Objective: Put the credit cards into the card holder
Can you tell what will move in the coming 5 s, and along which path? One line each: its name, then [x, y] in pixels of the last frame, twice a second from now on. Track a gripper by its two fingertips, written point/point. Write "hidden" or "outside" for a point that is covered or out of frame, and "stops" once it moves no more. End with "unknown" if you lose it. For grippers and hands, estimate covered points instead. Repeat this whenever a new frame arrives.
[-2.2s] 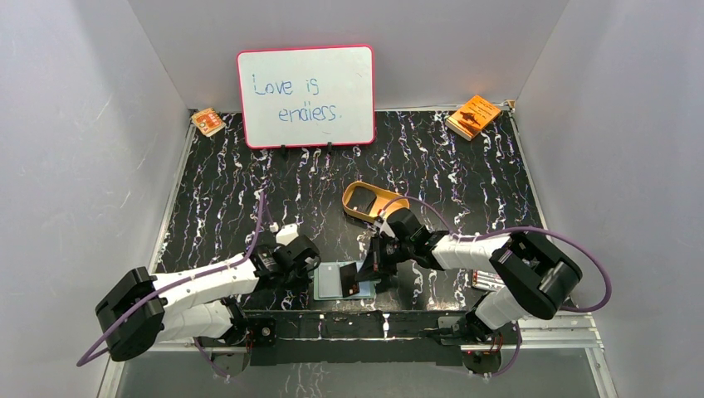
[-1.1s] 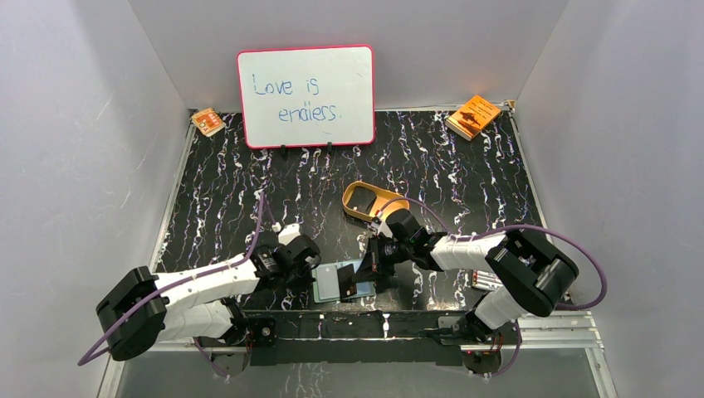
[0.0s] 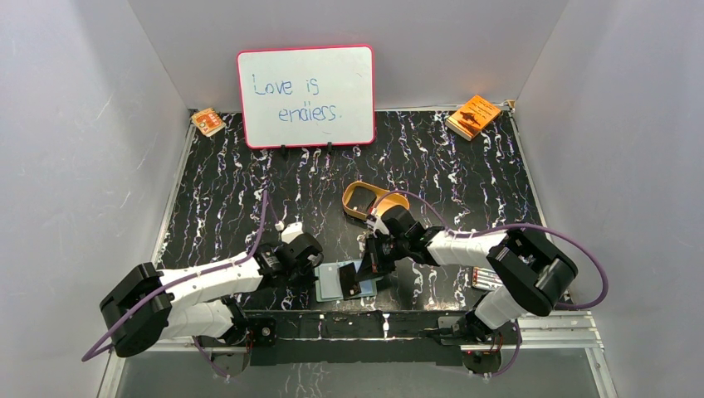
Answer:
black credit card: [350, 279] [348, 278] [347, 277] [345, 276] [340, 278] stops

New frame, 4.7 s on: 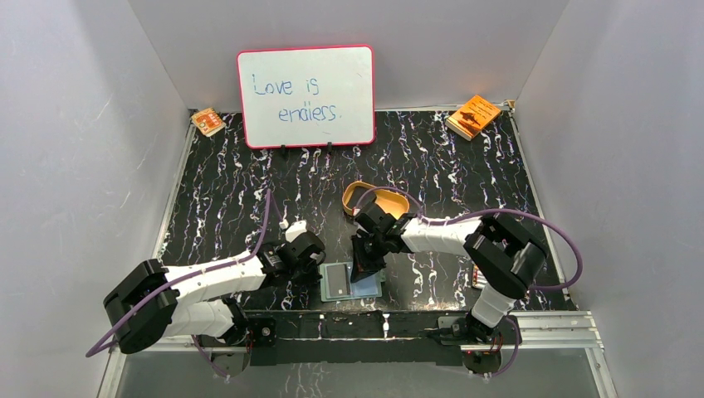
robot's left gripper: [320, 278]/[320, 278] [320, 278]/[320, 278] [312, 280]/[313, 280] [284, 267]/[308, 260] [281, 270]/[304, 261] stops
robot's right gripper: [352, 280]/[352, 280] [348, 281]/[348, 281] [352, 273]/[353, 273] [369, 196]/[389, 199] [367, 196]/[384, 204] [361, 194]/[375, 202] [360, 199]/[373, 205] [357, 198]/[368, 203] [360, 200]/[367, 203] [363, 202]/[369, 205] [368, 203]/[370, 204]

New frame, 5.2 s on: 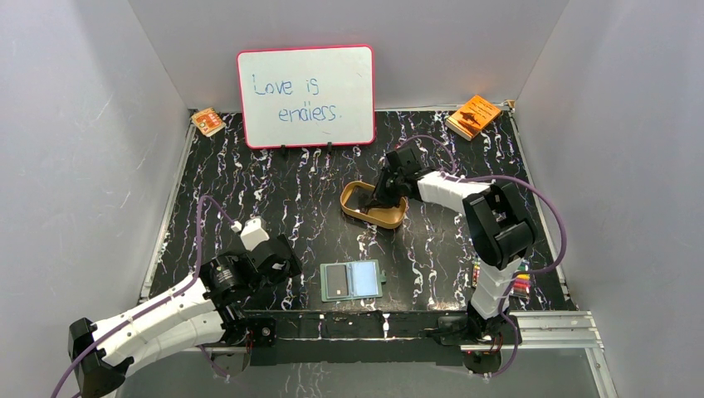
black credit card: [360, 200] [366, 202] [369, 203] [370, 205] [371, 206] [372, 208] [385, 247] [390, 278] [389, 283] stops
robot's left gripper: [278, 273]/[301, 263] [278, 273]/[301, 264] [278, 273]/[301, 264] [277, 271]/[300, 262] [282, 235]/[305, 226] [283, 229]/[306, 219] [305, 246]/[332, 244] [340, 258]/[366, 261] [349, 261]/[369, 264] [353, 267]/[369, 270] [354, 269]/[363, 270]
robot's right gripper: [368, 203]/[371, 204] [374, 205]/[375, 206] [382, 201]/[382, 201] [382, 193]/[382, 193] [381, 189]/[381, 189] [383, 206]/[383, 206] [394, 254]/[394, 254] [394, 276]/[394, 276] [396, 282]/[396, 282] stops

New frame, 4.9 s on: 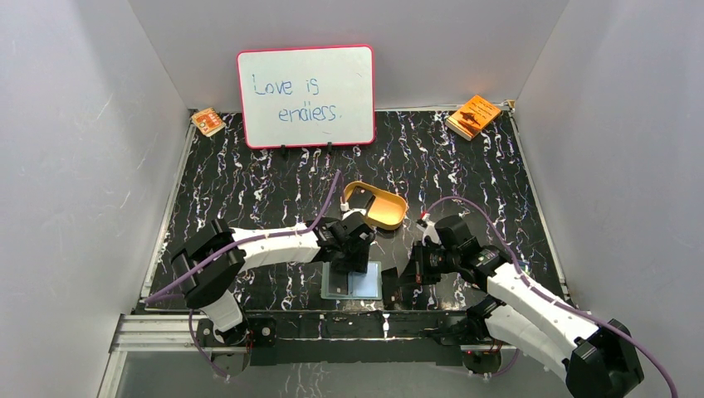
green card holder with clear sleeves: [351, 280] [351, 280] [352, 281] [351, 281] [351, 281] [349, 281] [344, 280] [340, 279] stops
black credit card: [338, 279] [339, 278] [339, 278] [339, 277] [339, 277] [337, 277] [330, 278] [327, 278] stops
black credit card: [391, 285] [390, 290] [388, 291] [388, 286] [384, 284] [380, 283] [374, 283] [371, 283] [364, 279] [356, 279] [347, 280]
robot's left gripper: [354, 269]/[366, 271] [356, 269]/[359, 270] [357, 270]/[357, 270] [358, 270]/[358, 270] [358, 270]/[358, 270] [358, 270]/[358, 270] [354, 268]/[360, 269] [342, 265]/[361, 269] [338, 261]/[363, 264] [307, 264]/[334, 261] [302, 267]/[329, 262]
robot's right gripper: [397, 282]/[397, 282] [396, 287]/[396, 287] [394, 289]/[394, 289] [394, 283]/[394, 283] [390, 278]/[390, 278] [387, 279]/[387, 279] [380, 278]/[380, 278] [377, 279]/[377, 279] [373, 279]/[373, 279] [362, 274]/[362, 274] [349, 276]/[349, 276]

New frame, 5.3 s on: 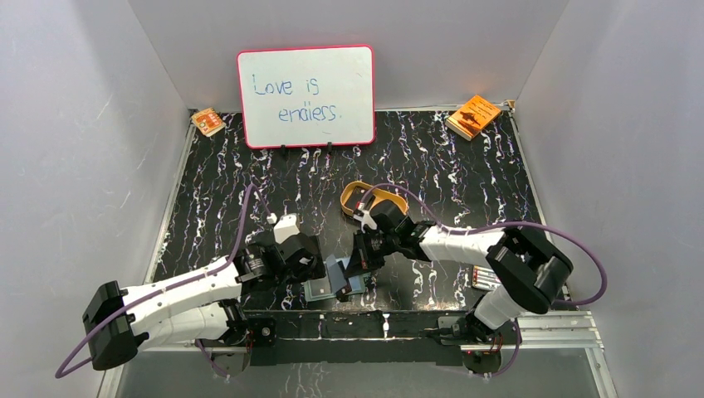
robot's left gripper: [297, 273]/[324, 269] [292, 279]/[319, 274] [288, 283]/[307, 278] [288, 288]/[301, 284] [292, 287]/[302, 284] [296, 285]/[304, 283] [299, 284]/[306, 282] [302, 282]/[307, 281] [307, 281]/[311, 280] stops

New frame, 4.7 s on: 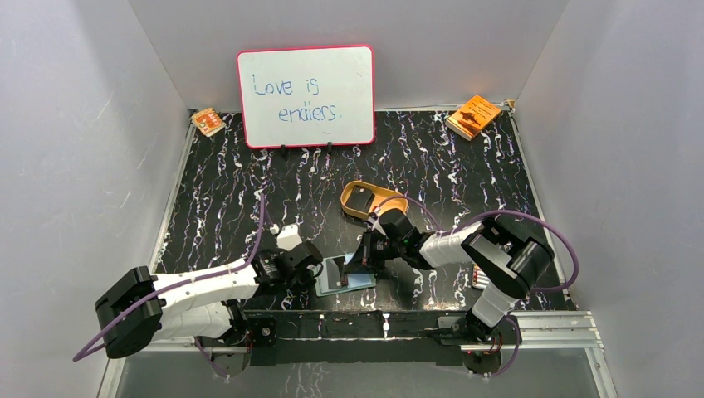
robot's left gripper: [310, 281]/[314, 280] [311, 280]/[315, 279] [312, 280]/[316, 279] [311, 279]/[319, 278] [304, 281]/[326, 276] [299, 284]/[322, 278] [303, 283]/[316, 279] [314, 280]/[318, 279] [317, 279]/[320, 278] [295, 283]/[306, 280] [282, 279]/[302, 272]
robot's right gripper: [345, 270]/[345, 270] [341, 273]/[341, 273] [339, 272]/[343, 274] [336, 265]/[357, 271] [339, 262]/[364, 263] [358, 262]/[364, 262] [356, 275]/[357, 275] [350, 276]/[350, 276] [347, 277]/[347, 277] [352, 236]/[367, 235] [363, 197]/[381, 203]

